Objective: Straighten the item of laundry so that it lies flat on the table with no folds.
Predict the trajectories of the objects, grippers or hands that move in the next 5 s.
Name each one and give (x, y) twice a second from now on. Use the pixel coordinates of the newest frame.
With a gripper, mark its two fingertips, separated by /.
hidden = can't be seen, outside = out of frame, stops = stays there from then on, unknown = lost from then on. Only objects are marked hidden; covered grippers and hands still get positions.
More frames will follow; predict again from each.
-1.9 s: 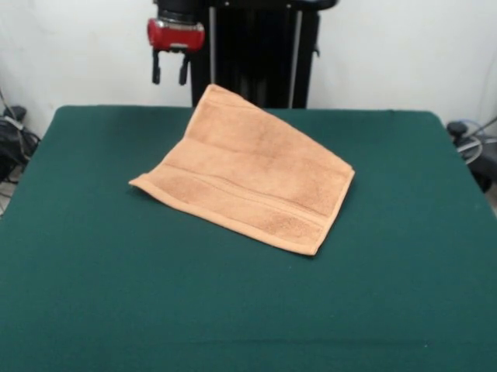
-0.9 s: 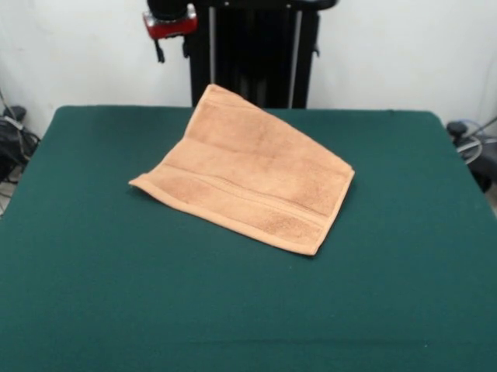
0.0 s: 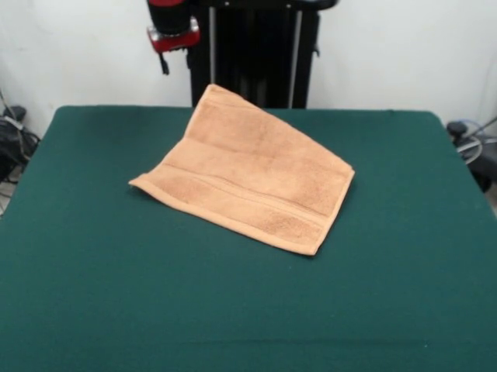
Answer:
gripper: (190, 68)/(173, 73) (190, 85)/(173, 89) (189, 101)/(172, 105) (185, 118)/(168, 121) (178, 129)/(161, 131) (178, 127)/(161, 129) (190, 102)/(173, 105) (193, 80)/(176, 85) (199, 61)/(181, 67) (198, 44)/(180, 49) (200, 39)/(182, 44)

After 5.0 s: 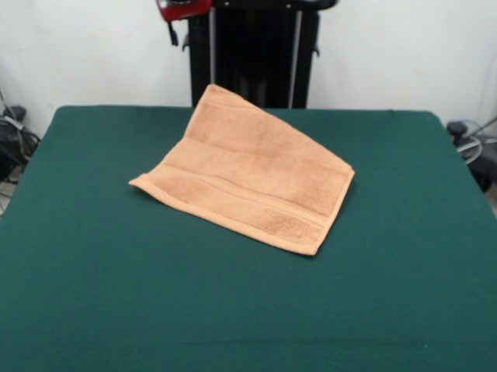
gripper: (200, 39)/(181, 44) (211, 45)/(193, 52) (219, 54)/(202, 61) (225, 64)/(208, 72) (227, 71)/(211, 80) (225, 78)/(210, 88) (225, 84)/(210, 94) (227, 83)/(211, 93) (227, 73)/(211, 84) stops

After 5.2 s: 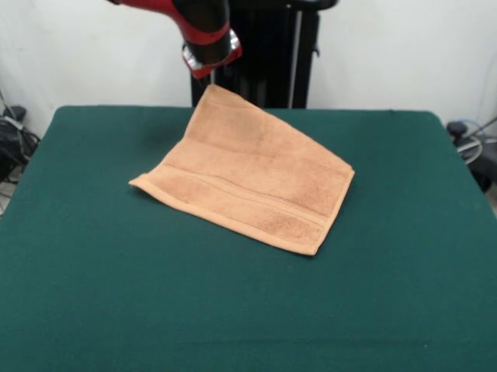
gripper: (229, 74)/(212, 84) (231, 84)/(214, 95) (235, 95)/(218, 106) (237, 103)/(220, 114) (237, 109)/(220, 120) (239, 113)/(221, 124) (238, 110)/(221, 122) (236, 107)/(218, 118) (237, 106)/(219, 117) (237, 100)/(219, 112) (237, 94)/(218, 106)

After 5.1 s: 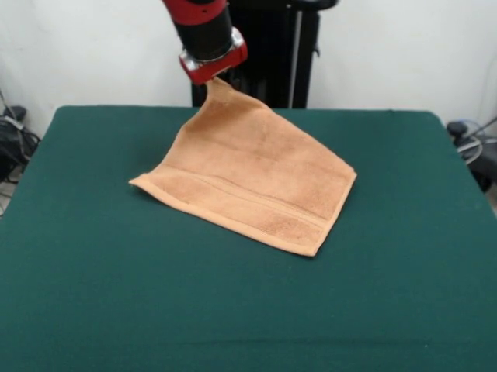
gripper: (238, 99)/(219, 110) (237, 92)/(218, 103) (234, 78)/(213, 90) (228, 62)/(207, 73) (228, 55)/(206, 66) (232, 79)/(212, 89) (237, 98)/(220, 107) (232, 94)/(215, 103) (232, 91)/(215, 100) (233, 79)/(216, 88) (230, 57)/(212, 66)

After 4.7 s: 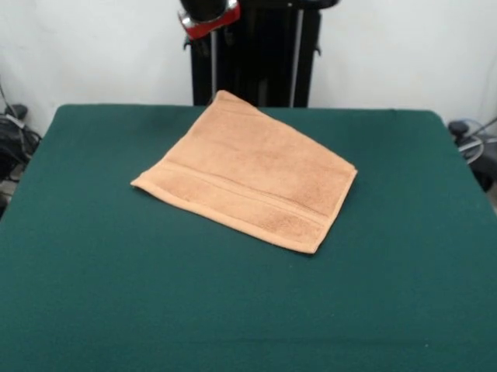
gripper: (229, 49)/(211, 58) (233, 37)/(214, 47) (233, 59)/(215, 69) (236, 82)/(219, 93) (236, 95)/(219, 106) (240, 97)/(223, 108) (237, 100)/(219, 110) (235, 108)/(217, 119) (241, 118)/(223, 130) (243, 119)/(225, 131) (243, 112)/(224, 124)

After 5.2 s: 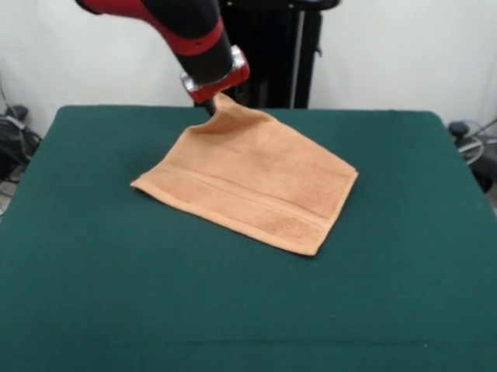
gripper: (241, 105)/(222, 116) (239, 81)/(218, 93) (240, 69)/(218, 81) (244, 76)/(223, 88) (248, 92)/(228, 104) (255, 94)/(235, 106) (259, 95)/(240, 107) (259, 102)/(239, 114) (258, 114)/(238, 126) (254, 127)/(234, 139) (253, 137)/(233, 150)

